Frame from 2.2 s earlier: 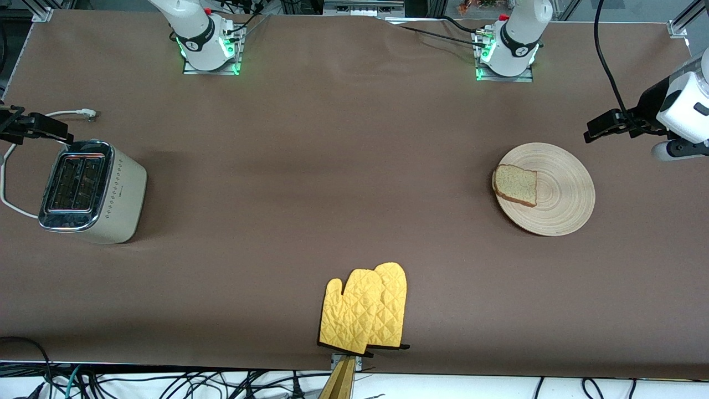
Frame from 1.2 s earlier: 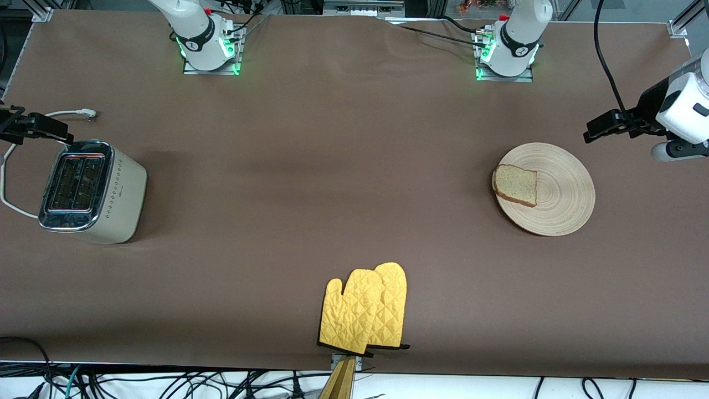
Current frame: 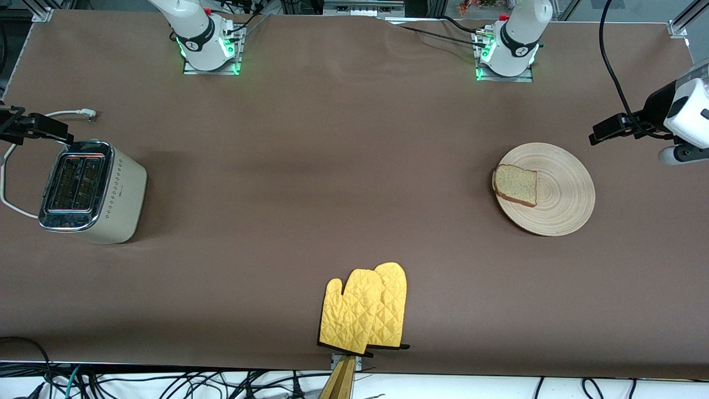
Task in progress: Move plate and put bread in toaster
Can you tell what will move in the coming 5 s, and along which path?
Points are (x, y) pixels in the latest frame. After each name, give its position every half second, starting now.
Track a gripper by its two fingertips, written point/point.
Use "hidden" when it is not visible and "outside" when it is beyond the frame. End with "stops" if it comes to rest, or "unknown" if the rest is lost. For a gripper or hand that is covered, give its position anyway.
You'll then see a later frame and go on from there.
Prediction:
robot's left gripper: (592, 140)/(632, 134) (594, 143)/(633, 136) (603, 143)/(642, 137) (607, 143)/(646, 138) (631, 151)/(669, 148) (652, 159)/(684, 160) (632, 174)/(650, 178) (610, 179)/(619, 186) (601, 181)/(606, 190) (589, 183)/(592, 190) (580, 184)/(581, 188)

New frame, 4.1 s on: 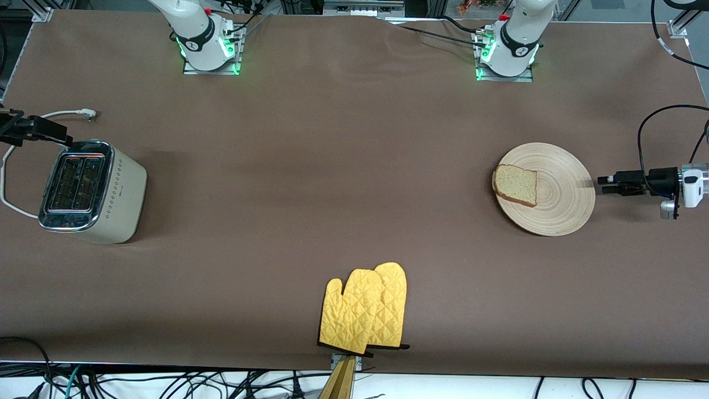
round wooden plate: (544, 190) (544, 190) (544, 190) (544, 190) (544, 190) (537, 191) (521, 197) (483, 199) (424, 202) (364, 205) (336, 204)
slice of bread: (515, 185) (515, 185) (515, 185) (515, 185) (515, 185) (507, 185) (492, 190) (455, 189) (396, 195) (338, 202) (309, 203)
robot's left gripper: (598, 181)/(602, 190) (586, 184)/(588, 189) (578, 185)/(579, 189) (575, 187)/(575, 188) (575, 188)/(575, 189) (572, 191)/(572, 192) (557, 199)/(557, 200) (520, 204)/(520, 205) (467, 207)/(467, 208) (393, 205)/(394, 206) (360, 196)/(361, 196)
robot's right gripper: (24, 142)/(69, 143) (24, 142)/(69, 143) (24, 142)/(69, 143) (24, 142)/(69, 143) (24, 142)/(69, 143) (24, 142)/(69, 143) (24, 142)/(69, 143) (24, 143)/(69, 144) (28, 147)/(72, 148) (27, 149)/(72, 149) (32, 155)/(76, 155)

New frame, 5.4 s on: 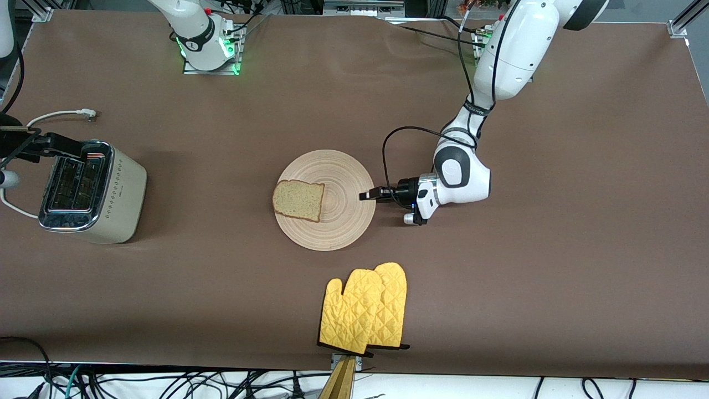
robot's left gripper: (359, 196)/(361, 196) (358, 196)/(364, 197) (395, 206)/(405, 208) (470, 204)/(484, 210) (506, 192)/(525, 200) (531, 186)/(565, 186) (562, 162)/(603, 157) (583, 150)/(625, 143) stops
robot's right gripper: (41, 158)/(84, 158) (63, 163)/(103, 163) (113, 176)/(148, 179) (170, 191)/(201, 196) (219, 194)/(249, 199) (249, 196)/(277, 201) (255, 199)/(283, 203) (259, 197)/(287, 201) (265, 197)/(286, 199) (271, 194)/(289, 196) (279, 195)/(283, 195)

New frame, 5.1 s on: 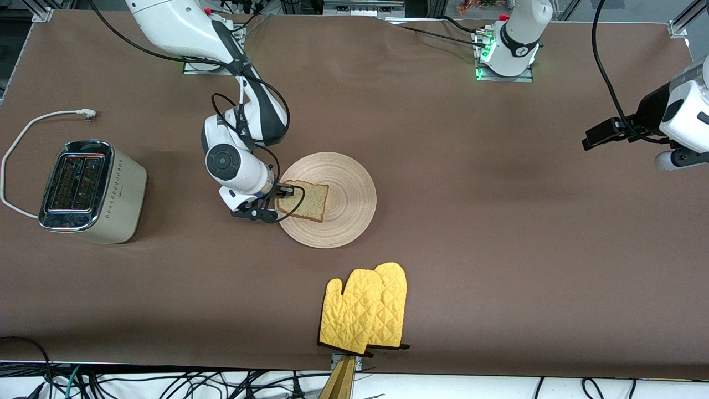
slice of bread: (304, 201) (297, 203) (245, 203) (157, 184) (86, 167) (53, 169) (53, 180) (62, 184) (70, 186) (76, 185) (78, 184)
robot's right gripper: (281, 195)/(282, 195) (278, 197)/(279, 197) (227, 193)/(228, 193) (127, 175)/(128, 175) (54, 159)/(56, 159) (18, 160)/(20, 160) (19, 171)/(20, 171) (34, 178)/(35, 178) (52, 184)/(53, 185) (68, 189)/(70, 189) (54, 193)/(80, 195)

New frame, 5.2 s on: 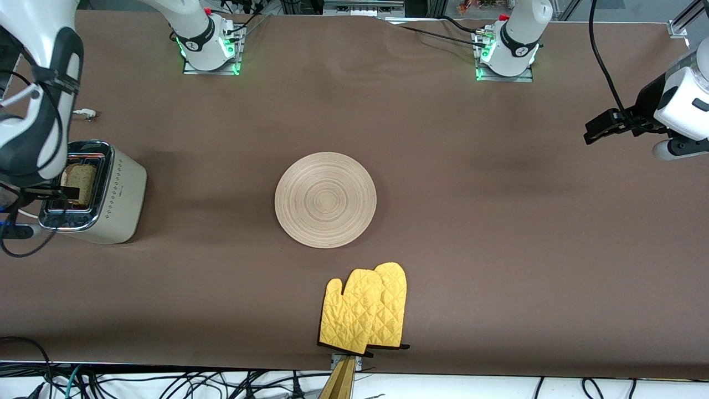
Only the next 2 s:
robot's right gripper: (35, 191)/(75, 193) (12, 173)/(58, 175) (49, 176)/(94, 172) (71, 172)/(115, 161) (44, 163)/(94, 152)

